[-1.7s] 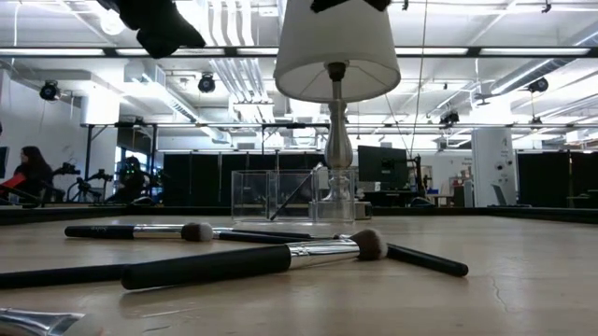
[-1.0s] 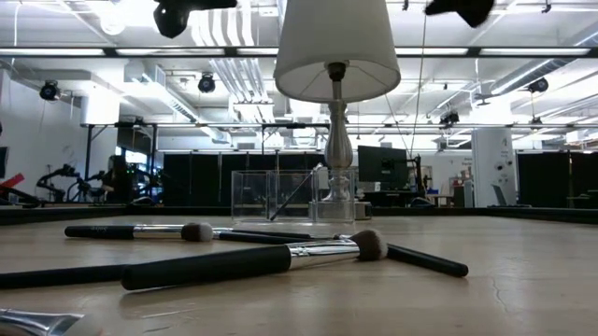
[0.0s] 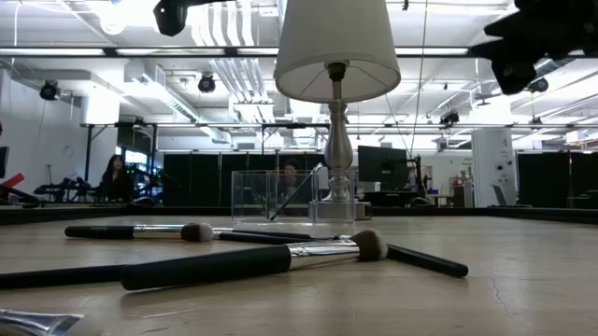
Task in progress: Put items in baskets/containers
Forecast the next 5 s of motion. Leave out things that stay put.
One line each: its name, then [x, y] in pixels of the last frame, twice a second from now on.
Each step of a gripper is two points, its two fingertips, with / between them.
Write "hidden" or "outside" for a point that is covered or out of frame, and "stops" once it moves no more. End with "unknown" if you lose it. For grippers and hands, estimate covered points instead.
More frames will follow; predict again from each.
robot's left gripper: outside outside outside outside [235, 2]/outside [235, 2]/outside [235, 2]/outside outside [221, 35]/[221, 32] [171, 105]/[172, 104] [154, 129]/[154, 128]
robot's right gripper: [485, 43]/[474, 59] [482, 106]/[474, 118] [485, 122]/[477, 131] [486, 122]/[477, 130] [486, 122]/[477, 130] [485, 121]/[477, 130] [485, 121]/[477, 130] [472, 118]/[464, 112] [460, 18]/[457, 36] [420, 25]/[420, 44] [410, 130]/[424, 144]

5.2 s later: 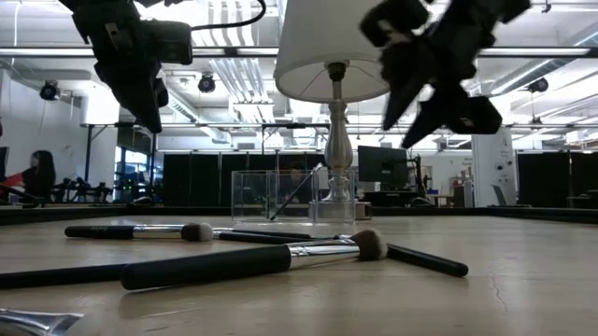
small black makeup brush: [401, 254] [401, 254] [401, 254] [385, 248] [359, 238] [343, 232] [341, 232] [339, 232] [330, 222] [297, 196] [281, 229]
robot's left gripper: [154, 128]/[154, 126] [151, 128]/[150, 127] [151, 128]/[150, 127] [152, 128]/[152, 127] [161, 127]/[161, 126] [168, 125]/[168, 124] [164, 135]/[164, 134] [161, 134]/[161, 133] [161, 134]/[161, 133] [165, 119]/[165, 117] [175, 93]/[175, 90]
robot's right gripper: [381, 140]/[402, 157] [358, 193]/[402, 207] [358, 256]/[388, 256] [383, 265]/[384, 265] [334, 165]/[334, 165] [317, 160]/[320, 162] [313, 210]/[333, 214] [312, 239]/[324, 239] [323, 254]/[324, 254] [275, 191]/[276, 192] [290, 160]/[290, 161]

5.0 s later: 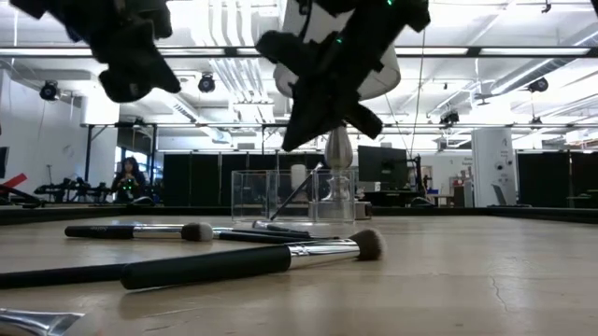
small black makeup brush: [281, 229] [284, 228] [286, 228] [287, 228] [287, 228] [287, 228] [297, 229] [306, 230] stops
robot's left gripper: [175, 93]/[175, 90] [205, 151]/[204, 151] [254, 193]/[254, 193] [267, 213]/[267, 213] [270, 215]/[269, 215] [269, 217]/[269, 217] [267, 202]/[267, 202] [267, 175]/[267, 175] [215, 162]/[215, 162] [210, 170]/[210, 170] [206, 175]/[206, 175]
robot's right gripper: [290, 160]/[290, 161] [305, 180]/[305, 180] [306, 207]/[306, 206] [298, 219]/[298, 219] [303, 213]/[302, 213] [307, 229]/[306, 229] [308, 238]/[307, 237] [308, 218]/[308, 217] [316, 187]/[316, 187] [327, 175]/[327, 174] [288, 184]/[289, 185]

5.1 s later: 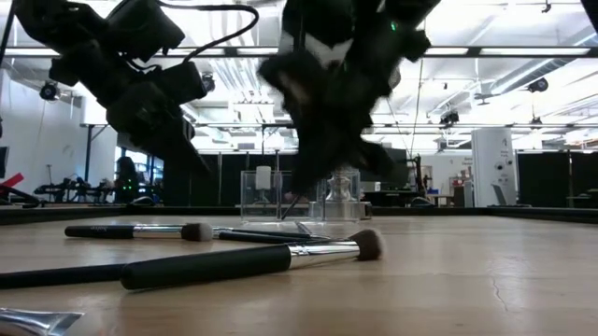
small black makeup brush: [304, 229] [304, 229] [304, 229] [319, 229] [335, 231] [316, 196] [290, 152] [262, 105] stops
robot's left gripper: [204, 175]/[204, 175] [194, 180]/[194, 179] [184, 171]/[184, 170] [187, 152]/[187, 152] [183, 149]/[183, 149] [196, 140]/[196, 140] [221, 93]/[221, 93] [227, 86]/[228, 66] [236, 99]/[239, 79] [257, 108]/[261, 89] [254, 114]/[257, 98]
robot's right gripper: [299, 205]/[299, 205] [286, 211]/[309, 218] [296, 249]/[319, 245] [333, 257]/[335, 256] [336, 238]/[337, 238] [325, 207]/[326, 208] [280, 143]/[280, 143] [255, 106]/[255, 107] [255, 103]/[255, 104] [255, 106]/[256, 107] [257, 109]/[257, 109]

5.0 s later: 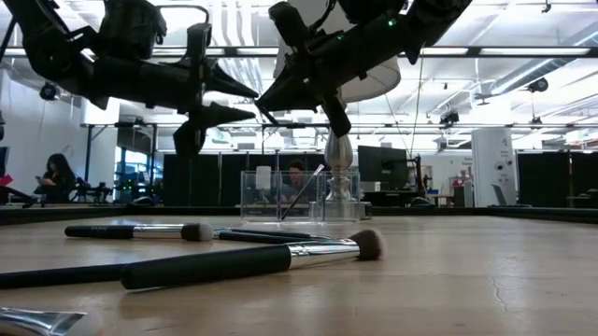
small black makeup brush: [262, 106] [262, 107] [264, 111] [265, 126] [264, 149] [264, 173] [267, 185] stops
robot's left gripper: [254, 114]/[257, 98] [257, 103]/[257, 101] [262, 96]/[262, 95] [267, 110]/[268, 110] [259, 141]/[260, 140] [260, 150]/[263, 149] [248, 134]/[253, 128] [213, 117]/[213, 105] [182, 88]/[177, 71] [184, 87]/[180, 65] [189, 98]/[187, 77]
robot's right gripper: [257, 109]/[257, 109] [258, 110]/[258, 111] [279, 109]/[279, 110] [319, 113]/[320, 114] [318, 127]/[319, 128] [318, 128]/[319, 128] [320, 131]/[320, 132] [341, 129]/[338, 134] [350, 112]/[335, 125] [381, 139]/[349, 151] [355, 240]/[327, 230]

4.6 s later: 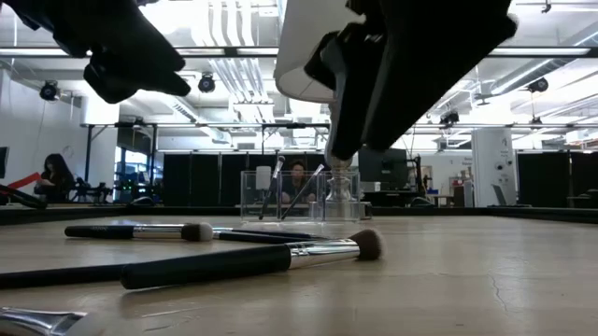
large thick makeup brush: [253, 259] [253, 259] [254, 258] [268, 253] [310, 246] [325, 234] [330, 234] [330, 236] stops
long thin makeup brush: [129, 272] [129, 272] [128, 270] [124, 263] [116, 256] [110, 251] [106, 248] stops
robot's left gripper: [187, 89]/[184, 68] [188, 101]/[186, 81] [185, 106]/[184, 88] [185, 107]/[183, 89] [172, 109]/[169, 81] [217, 93]/[221, 57] [236, 106]/[239, 75] [225, 181]/[228, 157] [244, 202]/[248, 180] [243, 210]/[246, 189] [241, 210]/[245, 189]
robot's right gripper: [374, 157]/[344, 164] [346, 237]/[320, 228] [349, 284]/[330, 275] [349, 284]/[341, 281] [373, 213]/[367, 211] [335, 91]/[333, 90] [366, 110]/[365, 110] [376, 140]/[371, 141] [355, 208]/[343, 202] [341, 229]/[332, 223] [364, 255]/[354, 251]

